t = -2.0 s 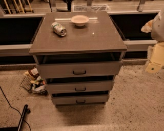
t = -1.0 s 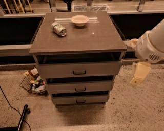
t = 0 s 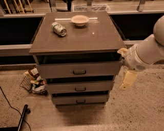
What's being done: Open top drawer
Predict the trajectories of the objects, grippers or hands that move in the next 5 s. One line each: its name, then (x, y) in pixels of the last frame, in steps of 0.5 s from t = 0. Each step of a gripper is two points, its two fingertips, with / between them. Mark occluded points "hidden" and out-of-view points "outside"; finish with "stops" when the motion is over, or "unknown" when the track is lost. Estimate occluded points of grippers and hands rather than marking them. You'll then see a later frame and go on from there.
robot gripper: (118, 52)/(121, 89) (106, 58)/(111, 91) (100, 64)/(105, 93) (99, 64)/(105, 92) (99, 62)/(107, 90) (99, 60)/(107, 86) (99, 59)/(107, 84) (99, 59)/(105, 80) (98, 61)/(101, 76) (98, 64)/(100, 76) (98, 67)/(100, 76)

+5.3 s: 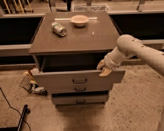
gray drawer with black handle: (79, 71) (79, 71) (79, 71) (79, 71) (79, 71) (79, 72) (79, 75) (80, 79) stops
robot gripper: (97, 69)/(100, 75) (97, 69)/(99, 75) (96, 68)/(100, 78) (95, 62)/(103, 83) (95, 65)/(106, 89) (95, 70)/(104, 93) (94, 77)/(101, 93) (94, 85)/(98, 93) (94, 87)/(98, 95) (94, 86)/(98, 94) (95, 80)/(103, 93)

